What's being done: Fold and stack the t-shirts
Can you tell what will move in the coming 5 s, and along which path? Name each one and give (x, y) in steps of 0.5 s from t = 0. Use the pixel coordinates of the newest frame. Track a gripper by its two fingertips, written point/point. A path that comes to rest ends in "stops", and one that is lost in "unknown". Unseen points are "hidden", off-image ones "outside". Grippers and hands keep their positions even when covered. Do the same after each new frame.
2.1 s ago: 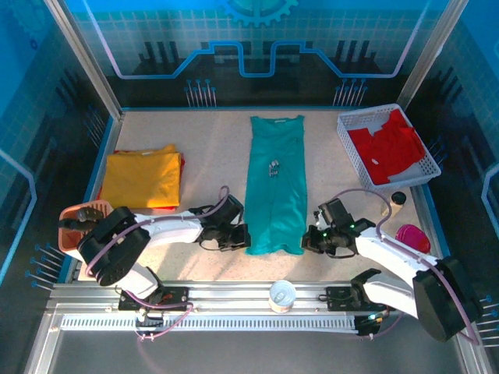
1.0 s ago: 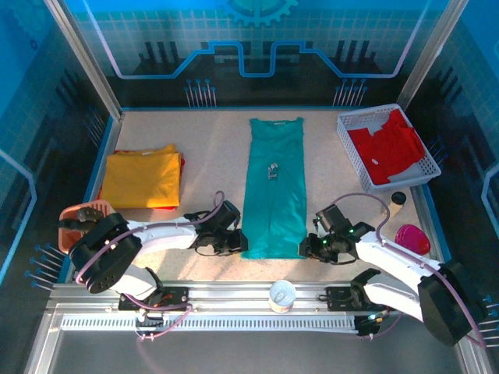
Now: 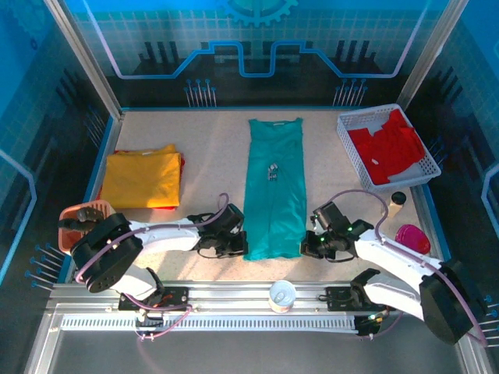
teal t-shirt: (275, 191) (274, 194) (274, 181) (274, 171) (274, 168) stops
left gripper: (247, 252)/(245, 254) (249, 252)/(248, 254) (257, 221)/(255, 222) (260, 188)/(258, 190) (254, 178)/(252, 181) (254, 171)/(252, 174) (253, 168)/(251, 171) (253, 167)/(246, 171) (253, 166)/(241, 172) (271, 181)/(256, 188) (272, 190)/(257, 198)
right gripper: (300, 252)/(302, 254) (305, 249)/(306, 252) (304, 224)/(306, 226) (304, 190)/(306, 192) (301, 171)/(303, 174) (298, 167)/(300, 169) (298, 164)/(300, 166) (295, 163)/(303, 169) (291, 162)/(306, 172) (280, 173)/(295, 185) (278, 184)/(290, 195)

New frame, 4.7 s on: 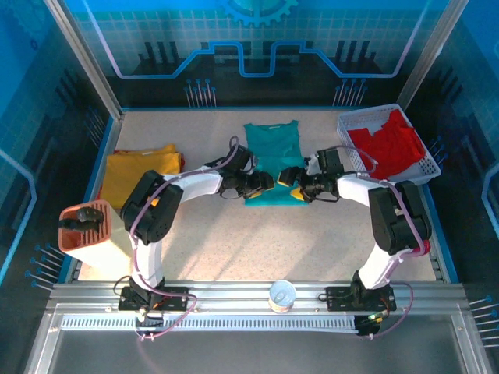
teal t-shirt: (274, 165) (273, 164) (274, 178) (275, 186) stops
left gripper: (274, 187)/(259, 194) (271, 192)/(256, 200) (268, 211)/(253, 217) (262, 225)/(246, 230) (253, 231)/(235, 238) (254, 230)/(241, 236) (254, 229)/(245, 235) (254, 228)/(247, 233) stops
right gripper: (278, 182)/(292, 194) (278, 185)/(289, 196) (281, 203)/(296, 213) (289, 215)/(305, 224) (301, 221)/(318, 225) (300, 222)/(316, 228) (299, 224)/(314, 230) (299, 224)/(313, 230) (299, 224)/(308, 229) (299, 224)/(304, 228) (301, 225)/(304, 228)

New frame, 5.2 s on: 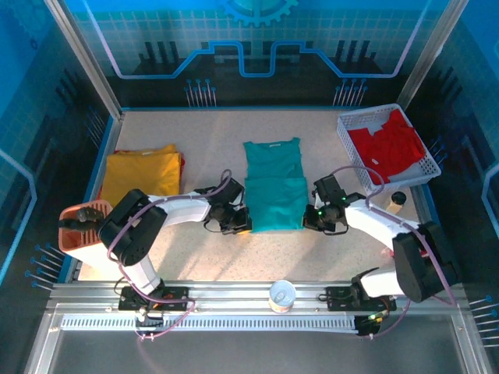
teal t-shirt: (275, 187) (275, 196) (275, 196) (275, 196) (275, 196) (276, 195) (276, 197) (275, 209) stops
left gripper: (251, 229)/(249, 232) (249, 240)/(247, 242) (248, 229)/(247, 231) (248, 217)/(246, 219) (247, 206)/(246, 208) (249, 197)/(248, 199) (249, 210)/(248, 212) (250, 231)/(249, 234) (252, 213)/(251, 215) (247, 200)/(245, 202) (249, 188)/(247, 191)
right gripper: (302, 225)/(305, 228) (306, 235)/(309, 237) (308, 224)/(310, 227) (310, 214)/(312, 217) (312, 204)/(313, 206) (310, 195)/(311, 197) (310, 208)/(312, 210) (314, 223)/(316, 225) (308, 204)/(309, 206) (304, 194)/(306, 196) (304, 186)/(306, 189)

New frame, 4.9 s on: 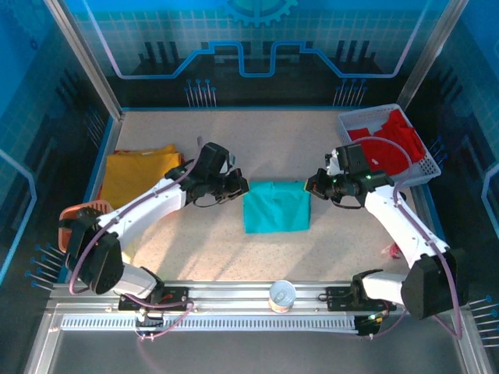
left gripper: (249, 189)/(247, 192) (249, 185)/(247, 187) (249, 182)/(246, 184) (251, 175)/(237, 185) (266, 189)/(252, 198) (271, 209)/(258, 218) (266, 215)/(254, 224) (266, 189)/(253, 198) (267, 182)/(254, 191) (257, 180)/(243, 188) (245, 193)/(229, 198)
right gripper: (305, 188)/(306, 190) (300, 181)/(302, 183) (296, 179)/(299, 181) (289, 169)/(303, 179) (283, 182)/(299, 195) (279, 200)/(294, 214) (286, 207)/(301, 222) (286, 185)/(300, 199) (281, 176)/(294, 191) (279, 171)/(293, 184) (283, 179)/(299, 190)

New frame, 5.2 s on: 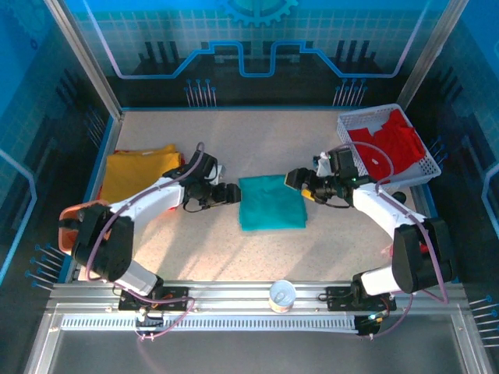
teal t-shirt: (272, 203) (272, 203) (272, 203) (271, 203) (271, 203) (274, 202) (245, 195) (216, 188) (189, 175) (169, 168) (160, 161)
left gripper: (240, 200)/(225, 204) (248, 205)/(234, 210) (255, 204)/(241, 209) (254, 205)/(241, 209) (256, 204)/(242, 209) (254, 205)/(249, 207) (233, 194)/(229, 196) (212, 184)/(208, 184) (189, 171)/(186, 171) (173, 166)/(170, 166) (165, 160)/(161, 160)
right gripper: (285, 184)/(302, 195) (287, 192)/(304, 201) (287, 195)/(305, 204) (287, 196)/(305, 205) (288, 200)/(306, 210) (288, 202)/(306, 211) (291, 200)/(308, 210) (294, 197)/(310, 208) (293, 195)/(309, 206) (290, 194)/(306, 205) (289, 193)/(305, 204)

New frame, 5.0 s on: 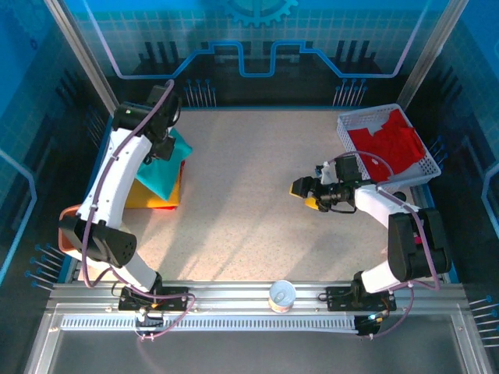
teal t-shirt: (160, 161) (159, 161) (157, 166) (154, 168) (150, 171) (147, 173) stops
left gripper: (165, 160)/(161, 160) (163, 157)/(159, 157) (160, 161)/(156, 161) (154, 161)/(150, 161) (148, 162)/(144, 163) (144, 163)/(138, 164) (144, 163)/(136, 164) (163, 158)/(148, 163) (188, 172)/(172, 180) (193, 186)/(179, 194) (195, 186)/(183, 194)
right gripper: (289, 193)/(305, 204) (290, 193)/(306, 204) (291, 193)/(306, 204) (292, 194)/(307, 205) (293, 196)/(308, 207) (294, 197)/(309, 208) (296, 197)/(311, 207) (301, 194)/(318, 203) (315, 191)/(329, 195) (321, 200)/(336, 203) (319, 197)/(333, 201)

